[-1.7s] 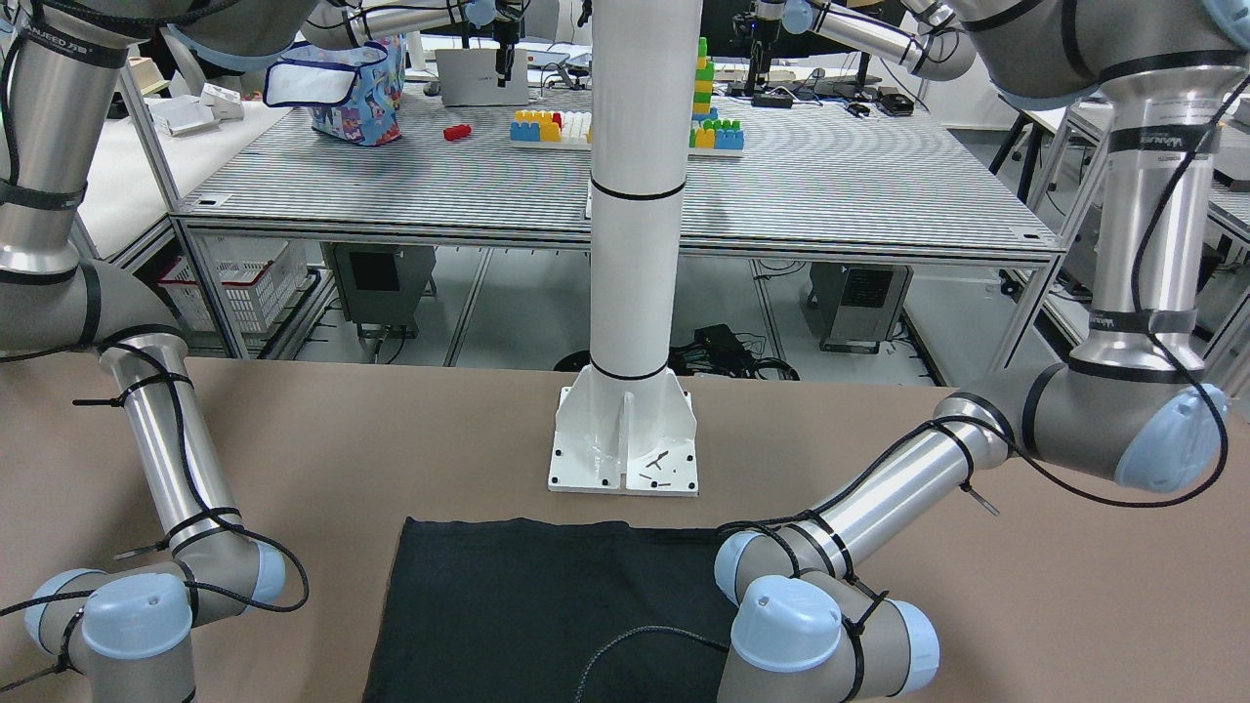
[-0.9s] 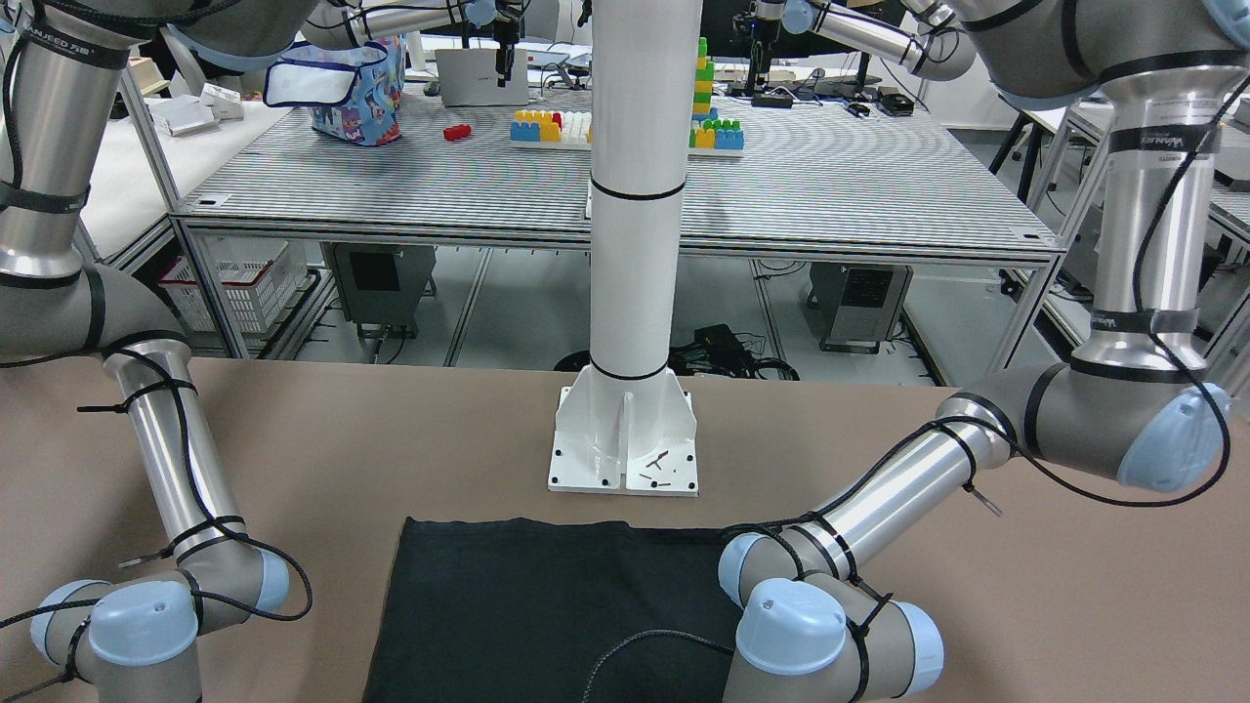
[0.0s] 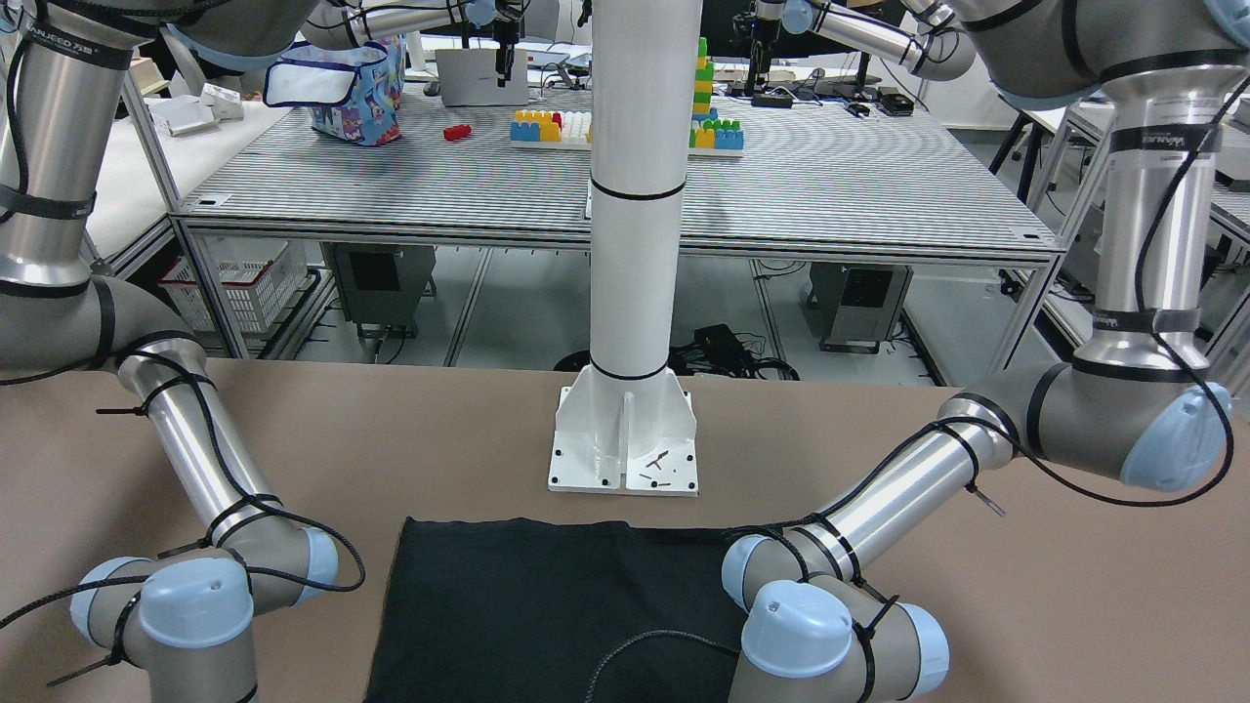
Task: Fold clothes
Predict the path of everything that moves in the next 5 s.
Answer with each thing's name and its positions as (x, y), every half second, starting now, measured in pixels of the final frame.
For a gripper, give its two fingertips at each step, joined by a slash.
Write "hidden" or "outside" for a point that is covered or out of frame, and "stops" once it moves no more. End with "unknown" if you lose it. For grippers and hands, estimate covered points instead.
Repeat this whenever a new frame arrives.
left gripper: outside outside outside outside outside (402, 680)/(479, 680) (409, 615)/(474, 618) (416, 550)/(468, 556) (420, 513)/(465, 521) stops
right gripper: outside outside outside outside outside (745, 685)/(815, 685) (748, 620)/(808, 619) (752, 555)/(801, 553) (756, 519)/(796, 517) (760, 523)/(792, 521) (763, 526)/(789, 525)

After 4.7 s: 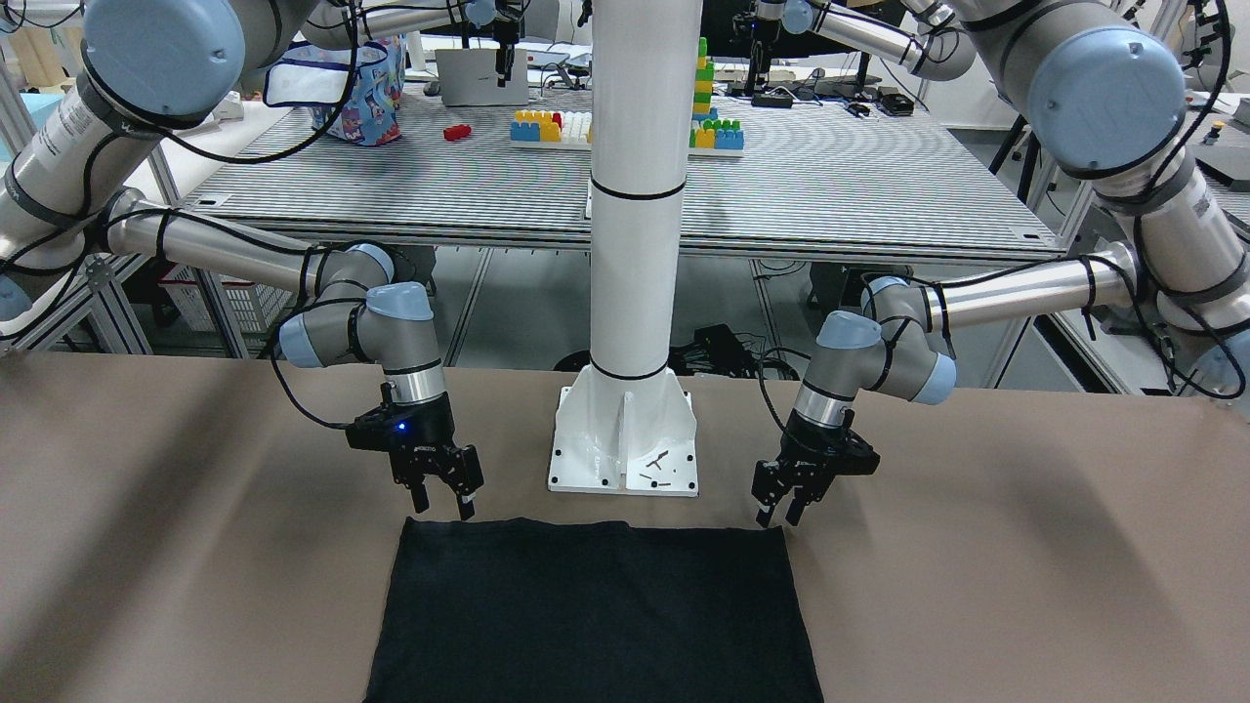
left gripper: (422, 512)/(465, 519) (414, 513)/(458, 521) (407, 514)/(451, 522) (399, 515)/(444, 523) (399, 519)/(430, 524) (400, 522)/(416, 525) (404, 523)/(413, 525) (409, 522)/(418, 523) (415, 522)/(423, 522) (417, 526)/(425, 526) (415, 536)/(425, 536)
right gripper: (762, 525)/(791, 523) (764, 527)/(787, 526) (767, 529)/(782, 528) (769, 531)/(778, 531) (766, 530)/(774, 530) (763, 530)/(771, 530) (762, 526)/(770, 526) (762, 520)/(770, 520) stops

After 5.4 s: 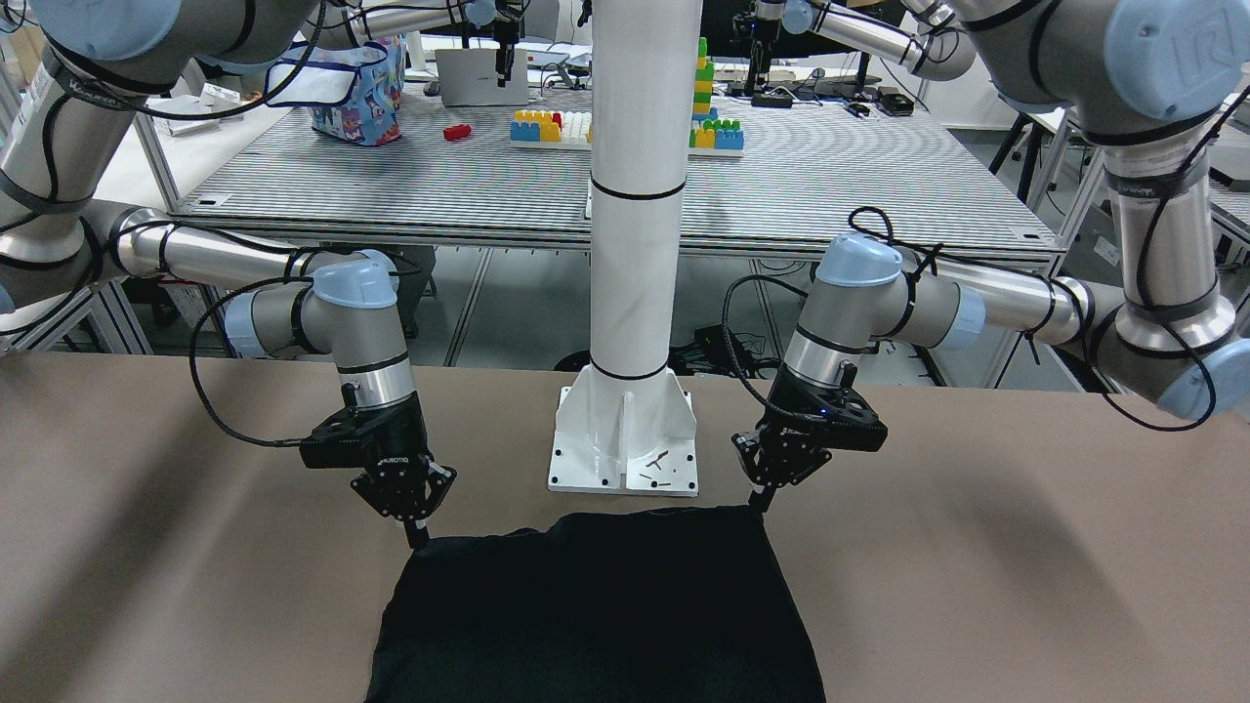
black T-shirt: (598, 619) (598, 601) (598, 577) (598, 552) (597, 583) (596, 619) (594, 643) (588, 645) (590, 649) (605, 654) (611, 656)
left gripper: (414, 545)/(424, 545) (434, 470)/(442, 467) (445, 418)/(453, 414) (454, 371)/(462, 367) (415, 453)/(423, 449) (371, 545)/(380, 542) (337, 623)/(346, 621) (321, 672)/(331, 670) (312, 699)/(322, 697) outside outside
right gripper: (752, 510)/(762, 512) (744, 449)/(752, 451) (740, 406)/(747, 408) (737, 368)/(744, 370) (768, 464)/(776, 466) (801, 570)/(811, 574) (824, 642)/(834, 646) outside outside outside outside

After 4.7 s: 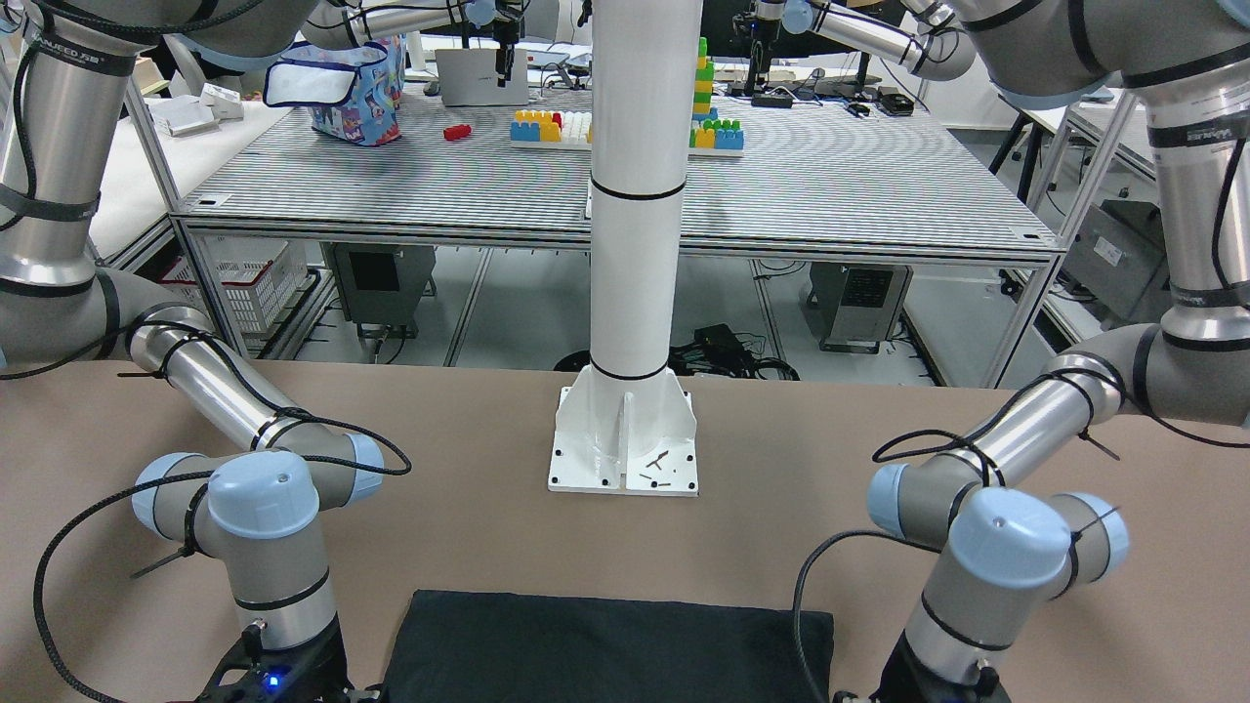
left gripper: outside outside outside (352, 701)/(416, 701) (352, 701)/(416, 701) (352, 701)/(416, 701) (352, 701)/(416, 701) (352, 701)/(416, 701) (352, 701)/(416, 701) (352, 701)/(417, 701) (405, 701)/(473, 697)
right gripper: outside outside outside (799, 619)/(844, 642) (809, 626)/(837, 640) (821, 633)/(831, 637) (838, 646)/(848, 650) outside outside outside outside

